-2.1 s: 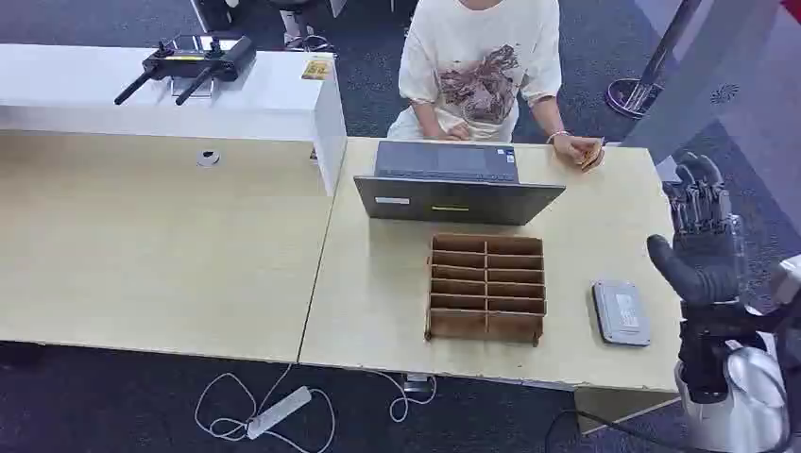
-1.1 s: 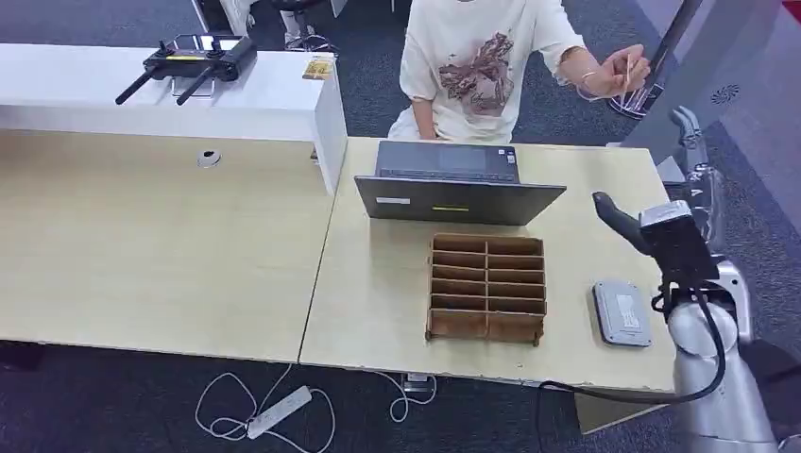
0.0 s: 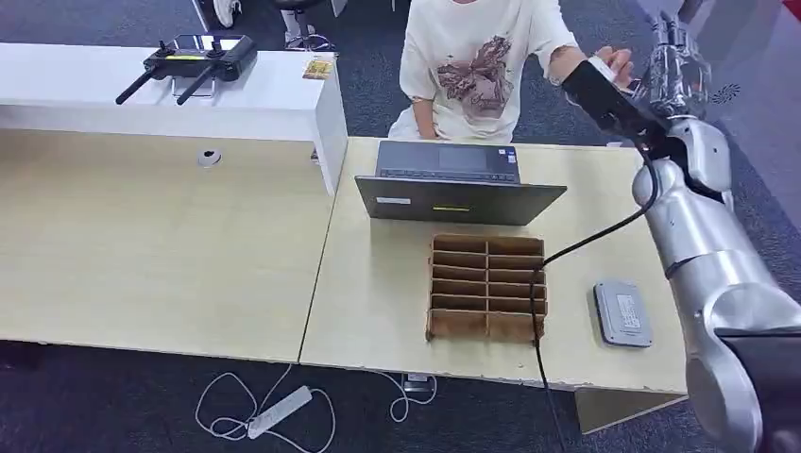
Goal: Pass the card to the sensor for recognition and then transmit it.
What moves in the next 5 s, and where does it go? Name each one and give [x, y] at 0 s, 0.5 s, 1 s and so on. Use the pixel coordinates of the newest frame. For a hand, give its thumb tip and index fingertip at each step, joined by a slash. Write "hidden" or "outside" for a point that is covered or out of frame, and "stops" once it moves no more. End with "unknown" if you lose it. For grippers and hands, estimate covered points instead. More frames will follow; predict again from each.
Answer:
gold card: hidden hidden [627, 74] [626, 74] [644, 92] [688, 140] [707, 188] [701, 219] [692, 245] [684, 271] [657, 277]
robot hand: [611, 83]/[658, 21] [616, 83]/[633, 43] [618, 77]/[639, 55] [621, 71]/[643, 56] [658, 86]/[677, 82] [706, 137]/[724, 134] [724, 186]/[743, 181] [716, 216]/[737, 211] [706, 242]/[726, 237] [697, 269]/[716, 264] [668, 274]/[687, 270]
human hand on the right: [606, 73]/[608, 50] [600, 75]/[608, 59] [597, 74]/[603, 58] [589, 101]/[597, 96] [585, 155]/[596, 166] [585, 159]/[595, 169] [582, 159]/[590, 169] [580, 160]/[588, 170] stops

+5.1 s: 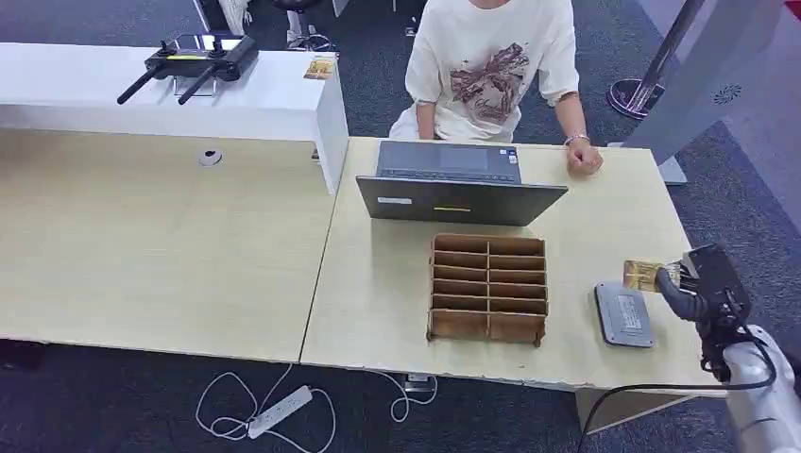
gold card: [651, 277] [642, 284] [636, 290] [633, 294] [630, 298] [630, 302] [631, 304] [635, 296] [639, 281] [649, 265] [681, 224]
robot hand: [661, 274]/[681, 270] [652, 280]/[671, 277] [646, 286]/[663, 282] [642, 289]/[661, 287] [639, 293]/[658, 292] [637, 296]/[657, 296] [639, 298]/[657, 298] [645, 291]/[662, 290] [651, 278]/[669, 274] [662, 263]/[679, 258] [701, 223]/[716, 221]

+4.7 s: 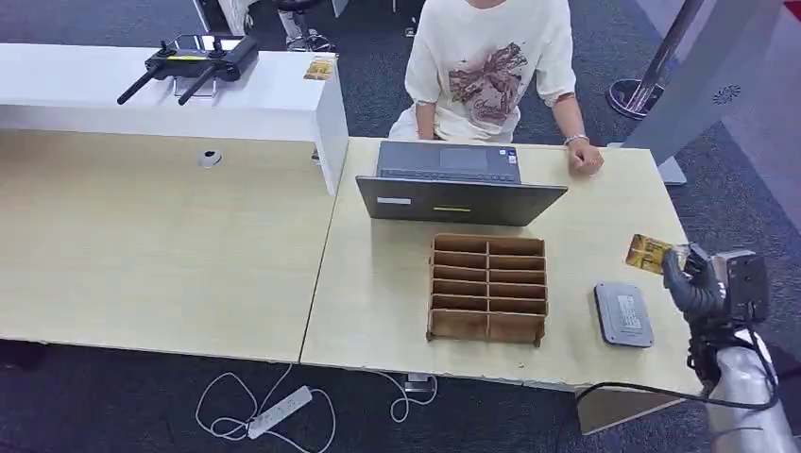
gold card: [656, 257] [698, 201] [683, 166] [653, 123] [589, 69] [587, 51] [590, 52] [582, 52] [567, 52] [561, 70] [578, 173]
robot hand: [670, 255]/[685, 252] [722, 201]/[737, 200] [696, 169]/[718, 160] [645, 120]/[672, 105] [583, 68]/[599, 45] [576, 55]/[595, 28] [578, 62]/[600, 26] [579, 64]/[607, 21] [580, 62]/[615, 15] [593, 58]/[651, 6] [645, 108]/[703, 38]
human hand on the right: [577, 163]/[586, 173] [577, 163]/[586, 173] [576, 163]/[584, 173] [574, 163]/[583, 173] [573, 161]/[582, 171] [563, 120]/[577, 128] [568, 83]/[567, 78] [565, 68]/[556, 59] [558, 68]/[543, 63] [559, 86]/[538, 86] [568, 179]/[576, 186]

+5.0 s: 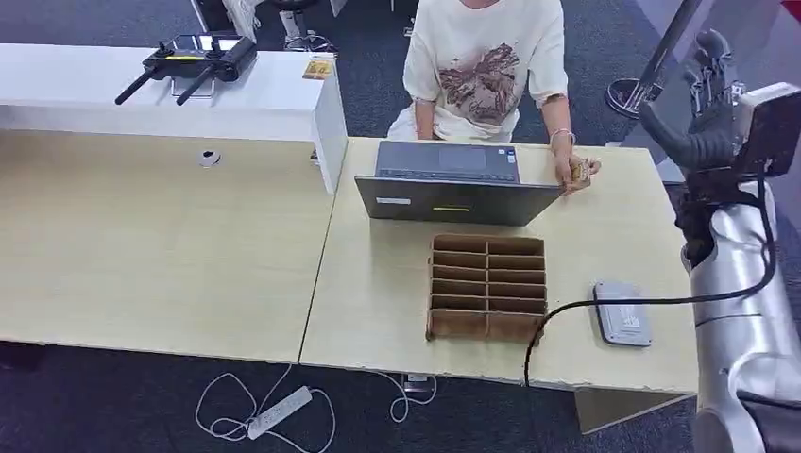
gold card: [578, 173] [572, 173] [569, 168] [565, 163] [563, 160] [561, 160] [559, 162] stops
robot hand: [645, 108]/[703, 38] [683, 156]/[743, 80] [679, 221]/[754, 174] [675, 286]/[764, 268] [652, 326]/[742, 312] [601, 329]/[671, 280] [570, 329]/[629, 265] [547, 332]/[593, 263] [544, 326]/[611, 255] [546, 318]/[632, 249] [531, 323]/[598, 251]
human hand on the right: [568, 179]/[576, 186] [567, 175]/[574, 183] [564, 170]/[572, 176] [561, 165]/[570, 169] [559, 161]/[568, 165] [558, 160]/[567, 165] [556, 160]/[563, 166] stops

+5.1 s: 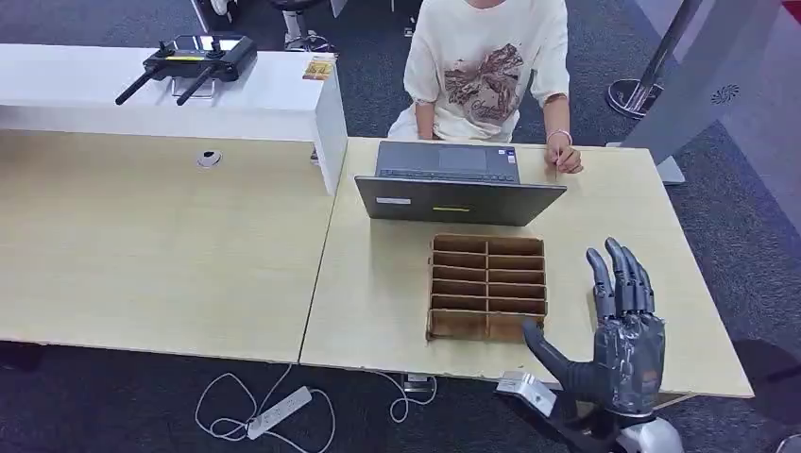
robot hand: [528, 324]/[591, 252] [521, 322]/[561, 254] [515, 327]/[543, 256] [506, 341]/[527, 267] [503, 352]/[526, 276] [507, 351]/[530, 279] [511, 342]/[532, 281] [515, 332]/[530, 299] [510, 329]/[524, 294] stops

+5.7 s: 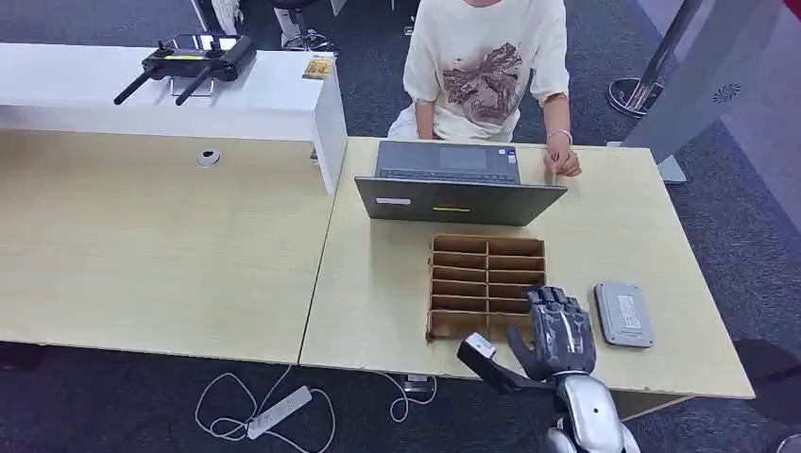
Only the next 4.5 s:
gold card: hidden hidden hidden [517, 315] [519, 313] [519, 307] [517, 299] [514, 297] [513, 294] [514, 289]
robot hand: [511, 329]/[529, 293] [514, 330]/[527, 296] [517, 329]/[527, 299] [520, 321]/[528, 307] [519, 318]/[527, 305] [518, 310]/[530, 295] [515, 303]/[529, 288] [513, 300]/[527, 285] [513, 296]/[527, 282] [516, 292]/[528, 279]

